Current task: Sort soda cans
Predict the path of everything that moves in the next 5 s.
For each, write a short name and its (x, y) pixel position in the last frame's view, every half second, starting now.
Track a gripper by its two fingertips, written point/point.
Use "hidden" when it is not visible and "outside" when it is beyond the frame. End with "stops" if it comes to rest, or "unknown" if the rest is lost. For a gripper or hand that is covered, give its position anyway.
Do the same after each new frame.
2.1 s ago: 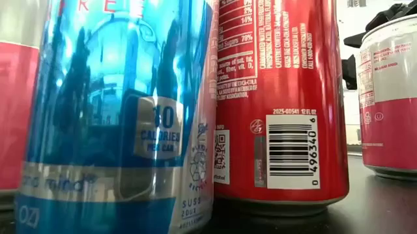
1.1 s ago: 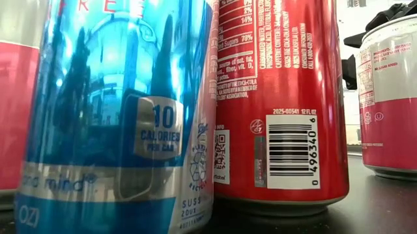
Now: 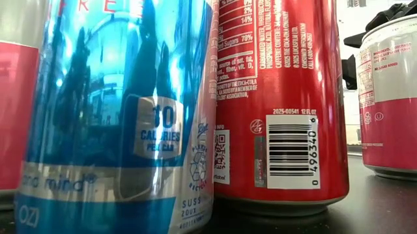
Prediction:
robot's left gripper: (103, 58)/(78, 42) (103, 58)/(78, 42) (103, 58)/(78, 42) (106, 54)/(87, 28) (111, 62)/(103, 35) (110, 77)/(118, 63) (129, 81)/(141, 74) (134, 90)/(145, 85) (124, 101)/(134, 100) (116, 115)/(124, 114) (114, 124)/(122, 124)

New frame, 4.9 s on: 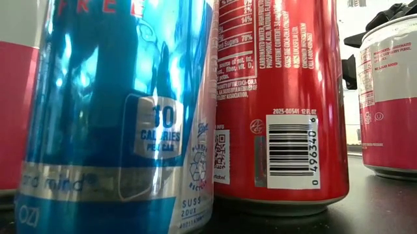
robot's left gripper: (114, 122)/(122, 121) (113, 127)/(119, 127) (112, 127)/(118, 127) (110, 127)/(114, 127) (112, 121)/(114, 121) (112, 120)/(112, 120) (111, 120)/(112, 120) (130, 111)/(131, 111) (147, 102)/(147, 102) (155, 103)/(155, 103) (171, 104)/(171, 104)

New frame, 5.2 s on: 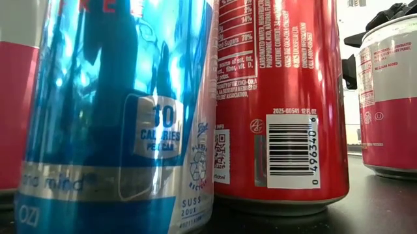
robot's left gripper: (184, 102)/(184, 102) (196, 107)/(196, 107) (198, 109)/(198, 109) (198, 111)/(198, 111) (206, 110)/(206, 110) (207, 109)/(207, 110) (205, 94)/(206, 94) (174, 44)/(175, 42) (115, 34)/(115, 34) (53, 73)/(53, 73) (34, 109)/(34, 109)

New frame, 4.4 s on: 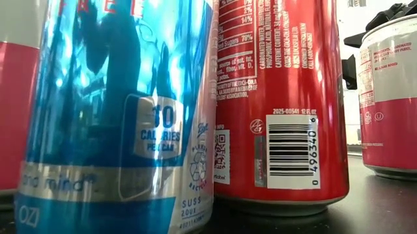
robot's left gripper: (62, 64)/(62, 63) (33, 106)/(33, 106) (38, 117)/(38, 117) (22, 143)/(22, 143) (77, 146)/(77, 146) (126, 131)/(126, 131) (153, 124)/(153, 124) (157, 118)/(157, 118) (129, 116)/(129, 115) (129, 123)/(129, 123) (151, 116)/(151, 116)

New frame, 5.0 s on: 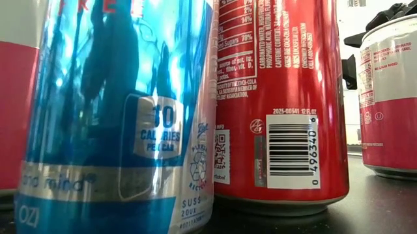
robot's left gripper: (151, 116)/(151, 116) (145, 108)/(145, 108) (145, 58)/(145, 58) (143, 51)/(143, 50) stops
robot's right gripper: (343, 42)/(322, 66) (343, 42)/(322, 66) (343, 42)/(322, 66) (343, 42)/(322, 66) (342, 41)/(321, 64) (337, 40)/(321, 69) (330, 37)/(324, 47) (340, 71)/(340, 71) (378, 121)/(378, 121) (363, 145)/(363, 145) (290, 134)/(290, 134)

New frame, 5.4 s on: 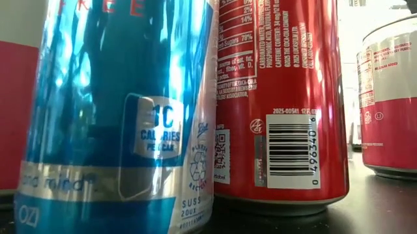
robot's left gripper: (145, 49)/(144, 47) (144, 48)/(144, 47) (144, 48)/(144, 47) (144, 48)/(144, 47) (144, 48)/(144, 47) (146, 47)/(146, 45) (158, 37)/(157, 36) (163, 33)/(162, 31) (173, 13)/(173, 10) outside outside
robot's right gripper: (251, 135)/(251, 135) (238, 128)/(238, 128) (256, 125)/(256, 125) (244, 118)/(244, 118) (242, 116)/(242, 116) (256, 105)/(256, 105) (268, 58)/(268, 58) (288, 42)/(288, 42) (321, 31)/(321, 31) (354, 25)/(354, 25) (358, 29)/(358, 29)

